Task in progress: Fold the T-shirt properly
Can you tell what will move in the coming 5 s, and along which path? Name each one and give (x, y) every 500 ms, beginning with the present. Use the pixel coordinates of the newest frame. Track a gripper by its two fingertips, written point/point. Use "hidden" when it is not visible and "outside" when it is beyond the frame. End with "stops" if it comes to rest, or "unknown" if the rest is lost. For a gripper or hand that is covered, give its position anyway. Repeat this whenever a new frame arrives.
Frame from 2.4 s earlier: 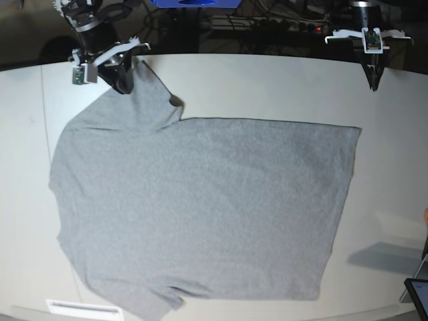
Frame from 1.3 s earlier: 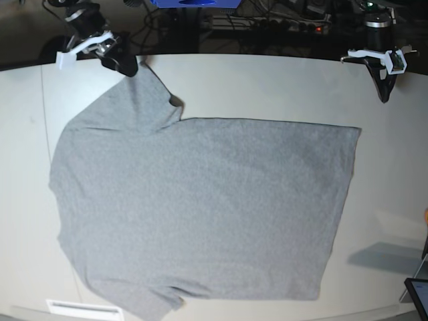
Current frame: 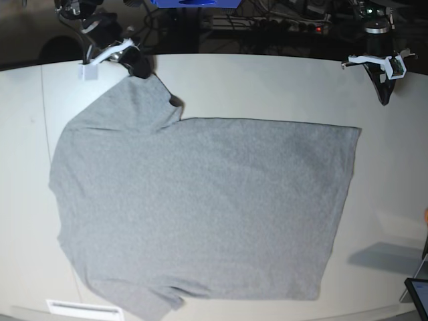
robot's left gripper: (382, 99)/(381, 99) (365, 112)/(357, 114) (379, 108)/(370, 112) (377, 110)/(363, 117) (370, 120)/(356, 129) (360, 131)/(347, 141) (351, 135)/(338, 144) (342, 135)/(341, 136) (342, 134)/(341, 135) stops
robot's right gripper: (145, 76)/(144, 76) (144, 76)/(144, 76) (144, 76)/(144, 75) (144, 75)/(143, 75) (144, 75)/(143, 75) (144, 75)/(143, 75) (144, 76)/(143, 76) (144, 75)/(143, 75) (141, 80)/(141, 80) (142, 86)/(141, 86) (136, 99)/(136, 99)

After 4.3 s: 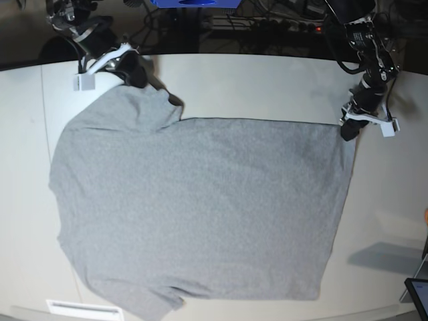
grey T-shirt: (194, 203) (196, 204) (198, 204) (199, 208) (199, 218) (199, 226) stops
robot's left gripper: (342, 134)/(342, 135) (339, 130)/(338, 130) (353, 133)/(352, 134) (356, 142)/(355, 143) (362, 164)/(361, 164) (362, 181)/(362, 182) (352, 195)/(351, 195) (337, 218)/(336, 219) (380, 203)/(372, 215) (368, 168)/(368, 168) (369, 152)/(368, 152)
robot's right gripper: (141, 86)/(141, 86) (139, 92)/(139, 92) (129, 117)/(128, 117) (126, 171)/(125, 171) (122, 199)/(121, 199) (109, 224)/(108, 224) (105, 230)/(104, 230) (113, 230)/(106, 230) (117, 231)/(85, 235) (115, 189)/(114, 189) (150, 175)/(150, 175)

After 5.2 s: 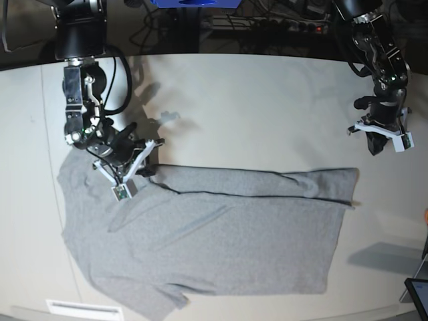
robot's left gripper: (368, 150)/(368, 150) (368, 150)/(368, 150) (383, 146)/(383, 146) (383, 143)/(382, 143) (383, 144)/(383, 144) (382, 143)/(382, 143) (380, 138)/(380, 138) stops
robot's right gripper: (151, 173)/(150, 173) (150, 186)/(149, 186) (151, 197)/(150, 197) (158, 203)/(157, 203) (155, 213)/(147, 214) (162, 200)/(132, 200) (157, 196)/(134, 195) (158, 187)/(134, 186) (156, 191)/(135, 190) (154, 192)/(153, 192) (153, 209)/(152, 209)

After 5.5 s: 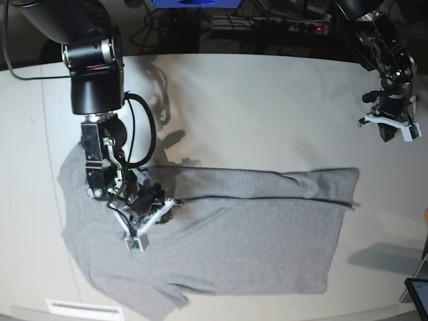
robot's left gripper: (381, 137)/(381, 137) (381, 137)/(381, 137) (381, 137)/(380, 137) (380, 137)/(380, 137) (384, 160)/(381, 161) (343, 188)/(329, 186) (344, 175)/(332, 173) (350, 173)/(337, 171) stops
robot's right gripper: (165, 218)/(163, 218) (165, 220)/(164, 220) (164, 231)/(163, 230) (164, 224)/(160, 224) (143, 227)/(120, 228) (114, 196)/(91, 197) (91, 184)/(69, 182) (98, 170)/(75, 168) (100, 162)/(78, 160) (105, 163)/(83, 160) (105, 162)/(83, 160)

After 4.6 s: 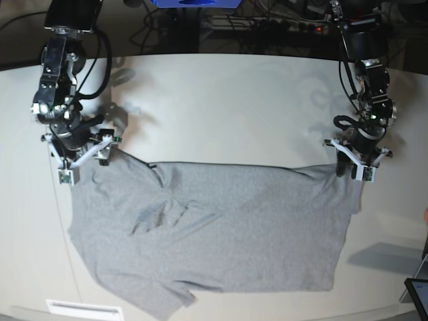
robot's left gripper: (350, 173)/(337, 171) (350, 173)/(337, 171) (350, 173)/(337, 171) (350, 173)/(338, 171) (351, 172)/(338, 170) (355, 172)/(343, 169) stops
robot's right gripper: (105, 163)/(83, 160) (104, 162)/(84, 159) (97, 155)/(95, 155) (90, 170)/(88, 170) (86, 176)/(85, 176) (83, 179)/(81, 179) (80, 189)/(78, 189) (82, 184)/(80, 184) (84, 188)/(83, 187) (84, 188)/(82, 188) (76, 201)/(62, 201)

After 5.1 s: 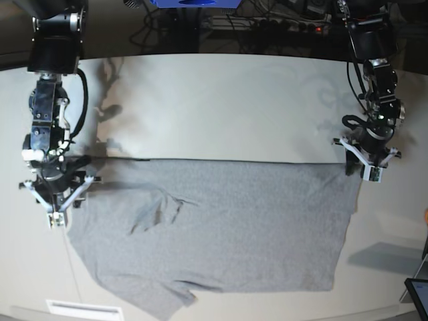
grey T-shirt: (209, 226) (209, 226) (209, 226) (209, 222) (209, 207) (207, 192) (201, 181) stops
robot's left gripper: (358, 172)/(346, 170) (357, 197)/(344, 197) (345, 189)/(332, 188) (348, 169)/(336, 168) (353, 146)/(340, 143) (352, 122)/(338, 118) (354, 109)/(341, 105) (363, 132)/(349, 129) (363, 153)/(349, 151) (357, 140)/(343, 140) (356, 123)/(343, 121)
robot's right gripper: (75, 204)/(60, 204) (100, 187)/(85, 187) (102, 185)/(87, 185) (103, 170)/(88, 170) (102, 155)/(87, 155) (102, 129)/(86, 129) (93, 113)/(77, 113) (91, 114)/(76, 114) (88, 132)/(72, 131) (91, 134)/(76, 133) (92, 128)/(77, 127)

